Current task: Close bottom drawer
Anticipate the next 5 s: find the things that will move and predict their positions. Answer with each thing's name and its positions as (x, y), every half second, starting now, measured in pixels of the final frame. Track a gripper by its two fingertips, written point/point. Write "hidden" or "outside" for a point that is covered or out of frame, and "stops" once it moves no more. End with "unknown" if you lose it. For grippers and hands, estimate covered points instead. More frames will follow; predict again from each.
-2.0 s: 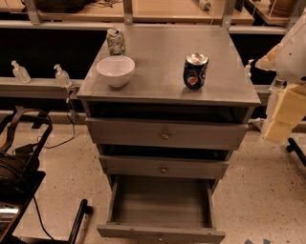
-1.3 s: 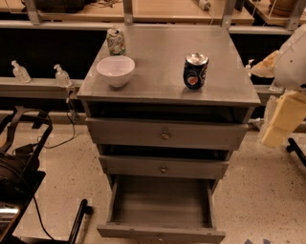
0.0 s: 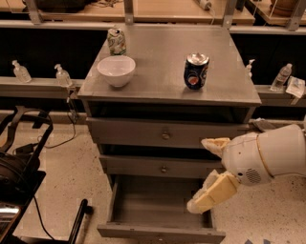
robot gripper: (201, 142)/(189, 209) (184, 150)/(172, 208) (166, 159)/(154, 208) (168, 166)/(153, 211) (171, 172)/(159, 215) (168, 187)/(160, 230) (166, 193)/(160, 235) (173, 195)/(165, 237) (181, 197)/(171, 240) (184, 197)/(173, 239) (185, 201)/(174, 242)

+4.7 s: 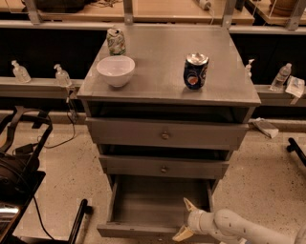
robot gripper: (184, 198)/(173, 239) (185, 203)/(174, 242) (186, 202)/(175, 242) (187, 198)/(176, 238) (188, 194)/(176, 234) (189, 193)/(176, 233) (189, 193)/(176, 232) (189, 192)/(176, 231) (190, 191)/(177, 231) (189, 190)/(176, 228) (190, 188)/(175, 226)

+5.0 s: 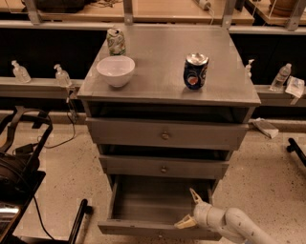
robot gripper: (190, 188)/(175, 226) (183, 197)/(172, 227) (178, 212)/(173, 228) (175, 225)/(175, 229) (174, 225)/(175, 229) (177, 235)/(177, 238) (186, 242)/(186, 242) (186, 242)/(186, 242) (183, 242)/(183, 242) (174, 242)/(174, 242) (168, 238)/(168, 241)

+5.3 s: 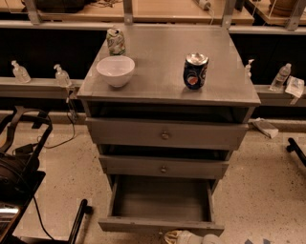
robot gripper: (165, 234)/(165, 238) (164, 234)/(164, 238) (166, 231)/(166, 234) (169, 228)/(169, 231) (170, 227)/(170, 230) (169, 228)/(169, 231) (165, 234)/(165, 238) (165, 237)/(165, 241) (171, 232)/(171, 235) (175, 225)/(175, 229) (174, 221)/(174, 224)

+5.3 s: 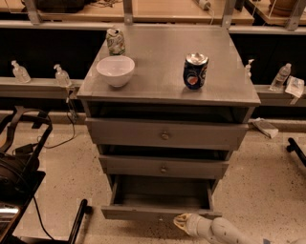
grey wooden drawer with knob: (162, 197) (162, 197) (162, 196) (162, 195) (162, 195) (162, 195) (162, 194) (162, 193) (162, 192) (162, 189) (162, 188)
robot gripper: (174, 219)/(174, 222) (174, 218)/(174, 221) (173, 217)/(173, 220) (173, 216)/(173, 219) (173, 216)/(173, 219) (171, 216)/(171, 219) (169, 216)/(169, 219) (168, 216)/(168, 219) (170, 212)/(170, 214) (172, 206)/(172, 209) (173, 204)/(173, 206)

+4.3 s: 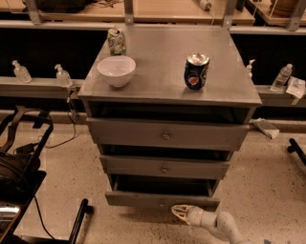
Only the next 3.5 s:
robot gripper: (172, 207)/(172, 210) (172, 204)/(172, 207) (173, 202)/(173, 204) (174, 198)/(174, 201) (174, 197)/(174, 200) (173, 194)/(173, 197) (172, 192)/(172, 195) (170, 192)/(170, 194)

